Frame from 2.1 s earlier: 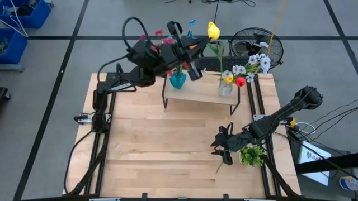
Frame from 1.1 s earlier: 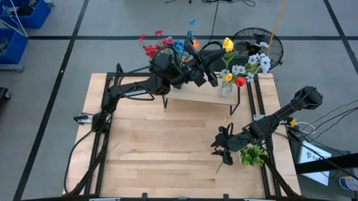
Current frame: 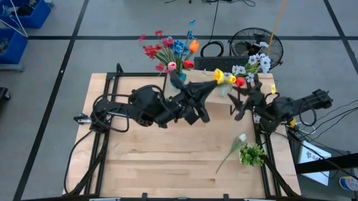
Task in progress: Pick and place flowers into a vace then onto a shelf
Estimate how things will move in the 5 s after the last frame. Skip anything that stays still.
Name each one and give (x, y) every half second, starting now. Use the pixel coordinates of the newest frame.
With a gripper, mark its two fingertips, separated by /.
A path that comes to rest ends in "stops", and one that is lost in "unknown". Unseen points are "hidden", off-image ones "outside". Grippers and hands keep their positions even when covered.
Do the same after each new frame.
yellow tulip: (222, 82) (226, 75) (229, 69) (226, 57) (220, 45) (215, 43) (209, 43) (214, 56) (223, 60) (227, 55) (227, 53)
red tulip: (239, 83) (239, 82) (246, 76) (249, 75) (242, 81) (237, 81) (238, 81) (244, 75) (249, 71) (252, 70) (252, 70)
small yellow tulip: (231, 81) (231, 81) (233, 80) (228, 78) (223, 73) (223, 71) (225, 74) (231, 69) (235, 65) (238, 66) (240, 67)
pale blue flower bunch: (251, 66) (251, 66) (252, 63) (251, 62) (250, 65) (250, 66) (250, 66) (252, 62) (254, 59) stops
robot's left gripper: (217, 81)/(218, 81) (227, 71)/(227, 71) (229, 68)/(229, 68) (225, 50)/(225, 50) (218, 34)/(218, 34) (215, 34)/(215, 34) (208, 38)/(208, 38) (209, 57)/(209, 57) (223, 53)/(223, 53) (226, 50)/(226, 50) (226, 46)/(226, 46)
robot's right gripper: (228, 94)/(232, 88) (230, 90)/(234, 83) (236, 81)/(242, 76) (239, 79)/(245, 74) (233, 85)/(238, 79) (227, 88)/(232, 82) (218, 87)/(223, 81) (224, 70)/(230, 66) (225, 70)/(231, 66) (234, 66)/(239, 63) (235, 66)/(238, 63)

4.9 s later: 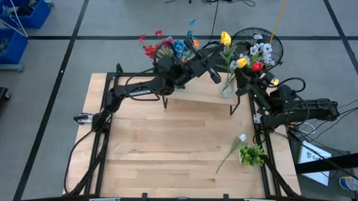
yellow tulip: (227, 52) (229, 55) (231, 57) (231, 57) (231, 59) (228, 58) (220, 49) (221, 50) (223, 58) (223, 74) (227, 97)
red tulip: (252, 70) (253, 71) (253, 71) (254, 73) (256, 74) (261, 73) (266, 73) (271, 72) (270, 74) (254, 75) (253, 78)
small yellow tulip: (239, 67) (241, 69) (242, 70) (241, 73) (244, 75) (249, 78) (249, 84) (245, 85) stops
robot's left gripper: (225, 46)/(225, 46) (227, 47)/(227, 47) (229, 50)/(229, 50) (228, 51)/(228, 51) (226, 50)/(226, 50) (228, 54)/(228, 54) (215, 44)/(215, 44) (216, 44)/(216, 44) (217, 53)/(217, 53) (217, 70)/(217, 70) (226, 97)/(226, 97)
robot's right gripper: (236, 66)/(239, 63) (234, 67)/(237, 64) (234, 67)/(237, 64) (229, 73)/(232, 69) (235, 70)/(241, 66) (230, 78)/(236, 71) (238, 76)/(245, 68) (246, 78)/(252, 67) (271, 94)/(271, 79) (263, 93)/(265, 79) (242, 118)/(237, 106)

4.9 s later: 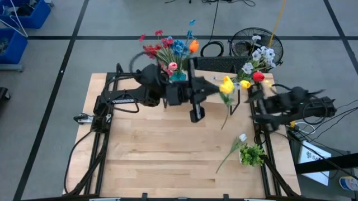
yellow tulip: (227, 95) (228, 104) (230, 111) (233, 113) (239, 108) (245, 104) (244, 86) (239, 69) (228, 71) (227, 70) (228, 74)
robot's left gripper: (222, 91)/(222, 91) (229, 102)/(229, 102) (232, 107)/(232, 107) (231, 98)/(231, 105) (201, 82)/(205, 95) (193, 70)/(198, 83) (194, 64)/(199, 75) (194, 63)/(199, 73) (194, 63)/(199, 74) (194, 63)/(199, 74) (195, 67)/(199, 78)
robot's right gripper: (253, 116)/(247, 102) (230, 121)/(224, 109) (226, 120)/(223, 111) (225, 116)/(224, 116) (240, 105)/(240, 105) (234, 95)/(234, 94) (238, 79)/(238, 79) (232, 68)/(232, 68) (228, 64)/(228, 64) (225, 66)/(225, 66) (223, 66)/(226, 63)

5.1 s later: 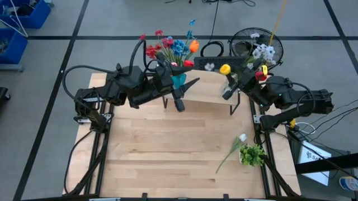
yellow tulip: (228, 75) (235, 72) (233, 76) (236, 79) (235, 80) (235, 78) (236, 77) (236, 77) (235, 82) (234, 85) (235, 85)
robot's left gripper: (195, 67)/(199, 78) (195, 67)/(199, 78) (195, 67)/(199, 77) (195, 67)/(199, 78) (226, 79)/(227, 87) (236, 86)/(236, 86) (232, 68)/(232, 68) (235, 79)/(235, 79) (234, 75)/(234, 76) (234, 72)/(234, 73) (208, 69)/(209, 72)
robot's right gripper: (222, 67)/(226, 63) (231, 63)/(238, 56) (229, 68)/(235, 62) (231, 71)/(238, 65) (231, 71)/(237, 65) (231, 71)/(237, 65) (231, 71)/(237, 65) (231, 71)/(237, 65) (228, 73)/(239, 63) (234, 67)/(245, 56) (245, 97)/(252, 80)

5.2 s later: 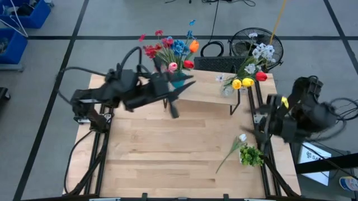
white tulip: (233, 150) (233, 150) (233, 150) (233, 150) (233, 150) (234, 150) (237, 153) (242, 155) stops
small green potted plant: (252, 156) (252, 156) (252, 156) (252, 156) (252, 156) (252, 156) (255, 158) (258, 160) stops
robot's left gripper: (195, 76)/(196, 80) (184, 95)/(185, 104) stops
robot's right gripper: (242, 123)/(245, 107) (251, 148)/(248, 137) (250, 138)/(255, 133) (241, 139)/(247, 137) (228, 148)/(233, 143) (234, 152)/(236, 146) (236, 151)/(236, 151) (237, 147)/(239, 143) (236, 146)/(239, 142) (236, 145)/(239, 140) (241, 139)/(245, 135)

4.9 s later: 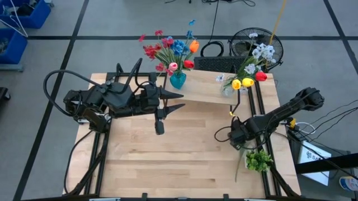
white tulip: (242, 152) (242, 154) (242, 154) (218, 151) (204, 139) (194, 131) (192, 129) (190, 111) (189, 84) (199, 67) (218, 57)
robot's left gripper: (184, 96)/(185, 104) (183, 97)/(185, 105) (183, 97)/(185, 105) (181, 100)/(183, 107) (192, 132)/(195, 136) (194, 126)/(198, 130) (201, 120)/(203, 124) (197, 123)/(197, 123) (202, 95)/(202, 95) (219, 64)/(219, 65) (226, 48)/(226, 48)
robot's right gripper: (240, 139)/(245, 135) (238, 144)/(242, 140) (240, 142)/(240, 142) (222, 139)/(222, 139) (202, 124)/(202, 124) (202, 118)/(202, 118) (201, 120)/(201, 120) (202, 122)/(203, 117) (219, 135)/(217, 128) (223, 156)/(220, 151) (223, 162)/(222, 159)

